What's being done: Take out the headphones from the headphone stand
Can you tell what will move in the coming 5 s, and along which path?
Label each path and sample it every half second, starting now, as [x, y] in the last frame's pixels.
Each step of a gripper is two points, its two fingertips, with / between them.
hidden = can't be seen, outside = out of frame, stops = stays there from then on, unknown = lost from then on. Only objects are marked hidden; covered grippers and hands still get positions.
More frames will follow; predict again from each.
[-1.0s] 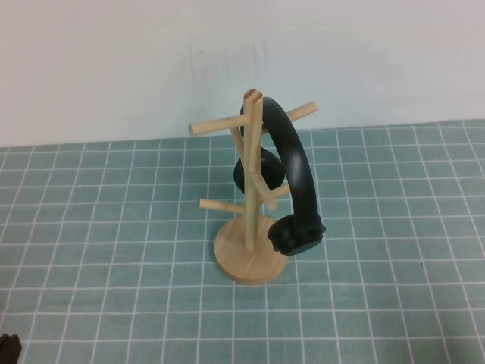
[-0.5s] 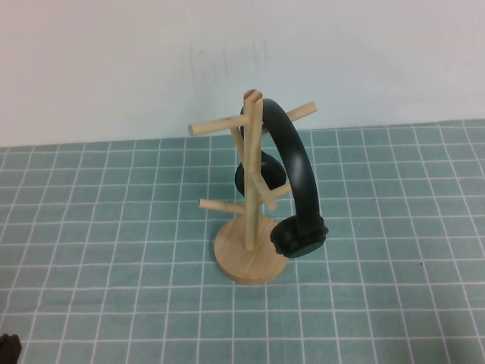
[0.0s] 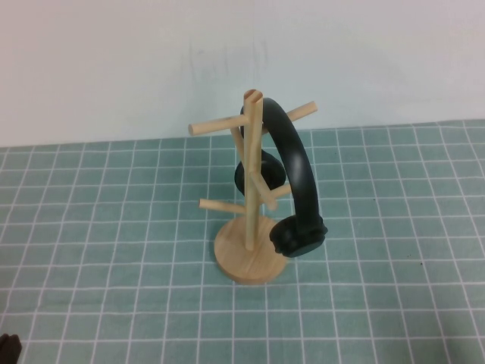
black headphones: [282, 177] [282, 177] [282, 177] [282, 177] [282, 177] [282, 177] [282, 177] [282, 177] [282, 177] [299, 160] [321, 139]
robot's right gripper: outside outside outside outside outside [382, 123]/[382, 123] [308, 144]/[323, 134] [297, 139]/[312, 133] [284, 131]/[294, 129] [283, 136]/[284, 136] [281, 104]/[281, 104]

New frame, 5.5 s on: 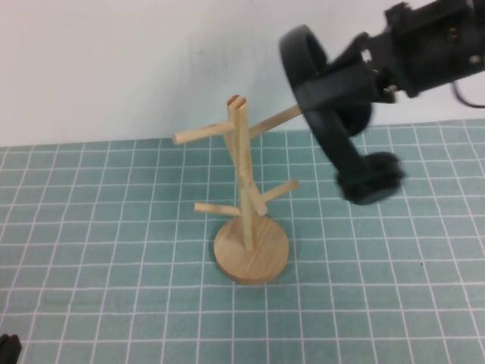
black headphones: [343, 118] [420, 199] [407, 252] [404, 287] [405, 293] stops
robot's right gripper: [326, 90]/[326, 90] [392, 130]/[392, 130] [362, 182]/[362, 182] [350, 210]/[366, 221] [387, 115]/[395, 112] outside outside outside outside outside outside

